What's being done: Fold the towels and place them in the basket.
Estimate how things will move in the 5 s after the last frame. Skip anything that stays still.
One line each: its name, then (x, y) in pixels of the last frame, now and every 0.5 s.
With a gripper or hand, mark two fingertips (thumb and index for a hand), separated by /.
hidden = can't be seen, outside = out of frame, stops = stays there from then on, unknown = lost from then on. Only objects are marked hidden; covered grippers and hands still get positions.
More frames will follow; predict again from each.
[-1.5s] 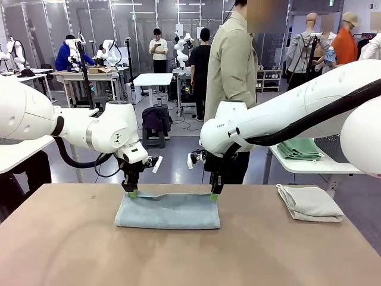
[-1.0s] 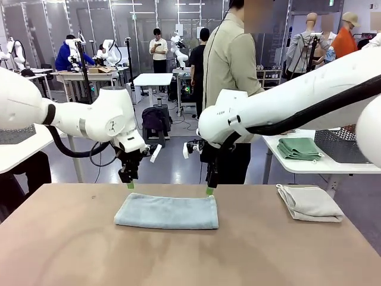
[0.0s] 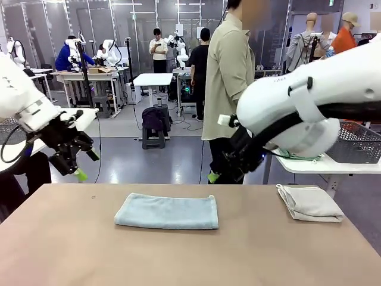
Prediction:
light blue towel: (167, 212) (167, 212) (167, 212) (167, 212) (167, 212) (167, 212) (167, 212) (167, 212) (168, 212) (168, 212) (178, 212)
dark gray plastic basket: (349, 142) (349, 142) (349, 142) (349, 142) (349, 142) (349, 142) (349, 142) (349, 142) hidden hidden (303, 117)
robot's left gripper: (85, 179)/(98, 160) (81, 174)/(91, 156) (72, 173)/(85, 157) stops
robot's right gripper: (234, 179)/(211, 180) (234, 197)/(208, 192) (234, 195)/(208, 190) (234, 198)/(207, 191) (225, 204)/(200, 195) (228, 211)/(204, 205) (226, 215)/(202, 209) (219, 215)/(203, 211) (213, 214)/(209, 213) (212, 213)/(211, 213) (220, 210)/(219, 210)

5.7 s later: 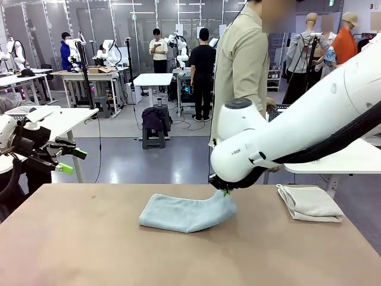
light blue towel: (188, 213) (179, 212) (171, 212) (167, 212) stops
hand on the left: (280, 166)/(275, 172) outside outside outside outside (310, 136)/(305, 142) outside outside outside outside outside
robot's right gripper: (227, 196)/(226, 196) (193, 190)/(192, 190) (162, 192)/(161, 192) (159, 199)/(154, 198) (160, 198)/(145, 192) (172, 192)/(152, 186) (202, 186)/(177, 182) (201, 187)/(176, 183) (201, 187)/(176, 182) (201, 187)/(176, 182) (202, 194)/(179, 188)

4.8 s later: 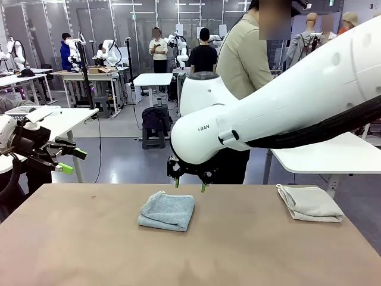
light blue towel: (167, 212) (167, 212) (167, 212) (167, 212) (167, 212) (167, 212) (193, 207) (219, 202) (245, 197) (281, 181) (308, 170)
hand on the left: outside outside outside outside outside outside outside outside (182, 173)/(178, 178) (173, 173)/(170, 178) (170, 173)/(167, 178)
robot's right gripper: (201, 190)/(177, 185) (202, 199)/(181, 192) (199, 210)/(179, 202) (198, 214)/(178, 208) (193, 212)/(181, 208) (188, 213)/(183, 211) (185, 211)/(184, 210) (209, 193)/(207, 193) (247, 174)/(245, 174) (291, 156)/(289, 157) (311, 147)/(309, 148)

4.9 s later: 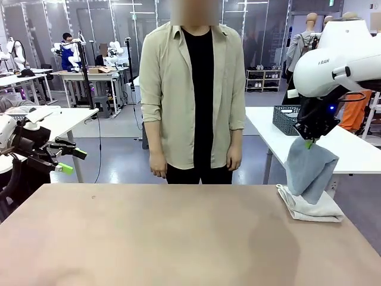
light blue towel: (310, 169) (302, 172) (298, 174) (305, 178) (312, 182) (318, 187) (319, 199) stops
hand on the left: (166, 173)/(164, 178) (183, 173)/(181, 178) (196, 172)/(193, 178) (189, 173)/(186, 179) (181, 174)/(178, 180) (170, 176)/(167, 180) (170, 176)/(167, 181) (177, 176)/(174, 181) (188, 176)/(184, 181) (201, 177)/(198, 182) (199, 174)/(196, 179)
hand on the right: (228, 166)/(230, 170) (244, 171)/(246, 175) (255, 175)/(257, 179) (249, 175)/(251, 179) (242, 175)/(244, 179) (232, 176)/(234, 180) (232, 175)/(234, 179) (238, 175)/(241, 179) (248, 176)/(250, 180) (255, 178)/(258, 182) (255, 180)/(258, 184)
robot's right gripper: (311, 148)/(309, 148) (310, 148)/(308, 148) (297, 153)/(295, 153) (298, 154)/(296, 154) (318, 166)/(317, 166) (330, 173)/(324, 172) (334, 171)/(322, 168) (339, 152)/(321, 149) (371, 133)/(346, 130) outside/(352, 126) outside/(352, 128)

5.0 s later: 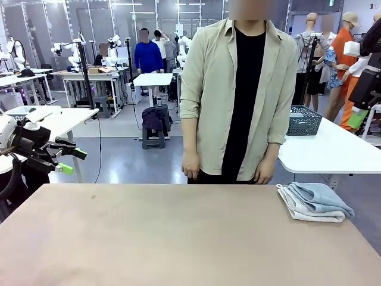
light blue towel: (320, 199) (320, 199) (320, 199) (324, 199) (297, 162) (296, 111) (298, 106) (299, 114) stops
beige towel: (311, 204) (311, 204) (311, 204) (312, 205) (291, 159) (290, 108) (292, 106) (295, 116) stops
hand on the left: (199, 174)/(196, 179) (199, 174)/(196, 179) (199, 170)/(196, 176) (194, 167)/(191, 173) (182, 177)/(179, 183) (213, 182)/(208, 189) (237, 173)/(230, 179) (256, 161)/(247, 165) (265, 159)/(255, 163) (258, 164)/(251, 169) (248, 169)/(245, 176)
hand on the right: (255, 180)/(258, 184) (257, 176)/(260, 179) (278, 187)/(303, 192) (291, 196)/(314, 201) (284, 150)/(299, 157) (284, 101)/(290, 97) (285, 99)/(290, 96) (286, 109)/(291, 109) (278, 111)/(282, 111) (266, 110)/(268, 108) outside

